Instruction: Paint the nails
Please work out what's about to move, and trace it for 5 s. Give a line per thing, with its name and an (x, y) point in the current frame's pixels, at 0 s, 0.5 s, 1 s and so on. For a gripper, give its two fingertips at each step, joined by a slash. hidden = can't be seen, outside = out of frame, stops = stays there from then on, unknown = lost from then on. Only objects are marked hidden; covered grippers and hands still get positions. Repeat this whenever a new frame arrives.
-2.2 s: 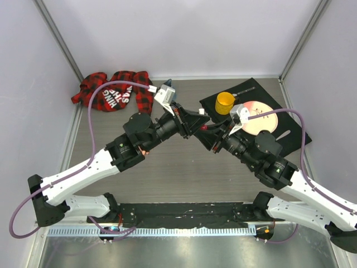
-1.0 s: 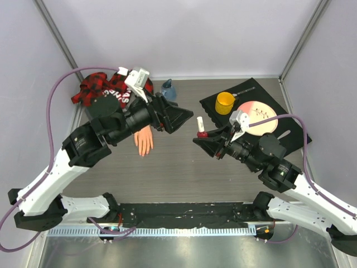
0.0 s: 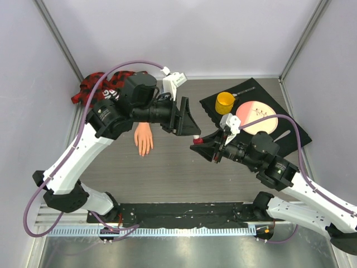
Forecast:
white nail polish cap with brush: (196, 132) (195, 132) (194, 132) (193, 131) (193, 131) (193, 131) (193, 131) (192, 130) (191, 128) (188, 125) (185, 124)
robot's left gripper: (192, 127)/(201, 131) (193, 128)/(199, 131) (195, 128)/(197, 129) (193, 126)/(195, 127) (193, 125)/(195, 126) (193, 125)/(195, 126) (193, 125)/(195, 126) (193, 123)/(195, 125) (190, 122)/(193, 123) (187, 118)/(189, 119) (182, 116)/(185, 117)

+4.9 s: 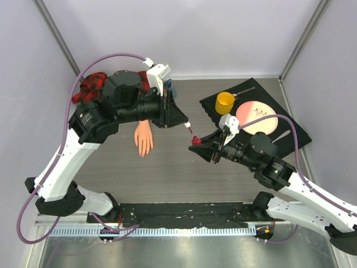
red nail polish bottle: (196, 142) (207, 143) (217, 145) stops
white nail polish cap with brush: (187, 124) (173, 132) (159, 141) (157, 144) (154, 145) (153, 144) stops
robot's left gripper: (185, 117)/(187, 118) (161, 134)/(163, 135) (160, 138)/(162, 139) (160, 142)/(161, 144) (156, 142)/(157, 144) (155, 141)/(156, 142) stops
robot's right gripper: (190, 146)/(192, 142) (211, 145)/(213, 141) (209, 147)/(212, 143) (207, 150)/(209, 146) stops

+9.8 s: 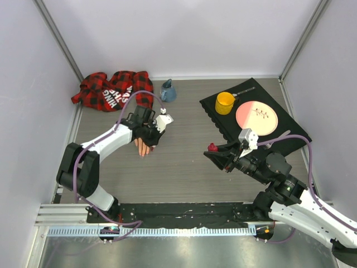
white nail polish cap with brush: (153, 145) (153, 142) (154, 136) (167, 119) (188, 121) (199, 125) (201, 130) (203, 132) stops
robot's left gripper: (156, 142)/(157, 144) (156, 139)/(158, 141) (156, 131)/(158, 133) (165, 115)/(167, 116) (196, 113)/(198, 115) (198, 120)/(200, 122) (201, 125)/(203, 127) (202, 127)/(204, 129) stops

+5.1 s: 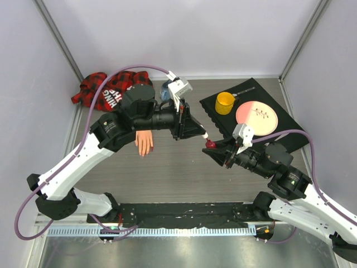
red nail polish bottle: (210, 145) (210, 145) (210, 145) (210, 145) (210, 146) (209, 146) (206, 144) (205, 156) (214, 146) (213, 126) (215, 118)
white nail polish cap with brush: (204, 133) (205, 132) (205, 132) (205, 133) (204, 135) (206, 138) (204, 135) (203, 147) (213, 136) (213, 116) (215, 107)
robot's left gripper: (204, 129)/(206, 131) (204, 126)/(206, 129) (204, 126)/(206, 129) (205, 128)/(206, 130) (205, 131)/(206, 133) (208, 135)/(209, 137) (206, 132)/(208, 135) (207, 147)/(207, 151) (198, 131)/(202, 149) (187, 101)/(203, 113) (201, 95)/(220, 106)
robot's right gripper: (203, 148)/(205, 143) (203, 148)/(205, 144) (203, 149)/(205, 144) (203, 149)/(205, 144) (203, 149)/(205, 144) (202, 148)/(204, 143) (198, 144)/(201, 140) (198, 159)/(199, 154) (205, 147)/(206, 141) (203, 128)/(206, 123) (206, 117)/(210, 113)

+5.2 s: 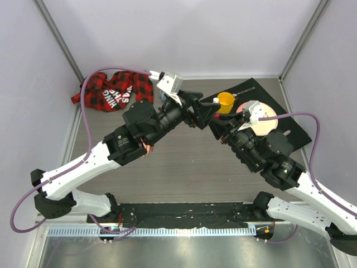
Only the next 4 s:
red nail polish bottle: (216, 116) (215, 131) (214, 148) (213, 149) (211, 127) (207, 125) (210, 140) (207, 144) (208, 124)
white nail polish cap with brush: (216, 104) (215, 119) (214, 137) (214, 138) (210, 116) (204, 113) (207, 128) (206, 134) (205, 115)
robot's left gripper: (203, 94)/(220, 104) (217, 102)/(220, 104) (220, 143)/(219, 145) (214, 132)/(211, 151) (188, 99)/(201, 118) (206, 104)/(210, 109) (217, 153)/(215, 156) (210, 133)/(204, 162) (194, 103)/(206, 122)
robot's right gripper: (206, 116)/(211, 113) (207, 116)/(211, 113) (203, 152)/(203, 145) (207, 154)/(207, 146) (196, 124)/(199, 119) (197, 121)/(200, 116) (199, 161)/(198, 155) (197, 149)/(197, 143) (197, 127)/(200, 121)

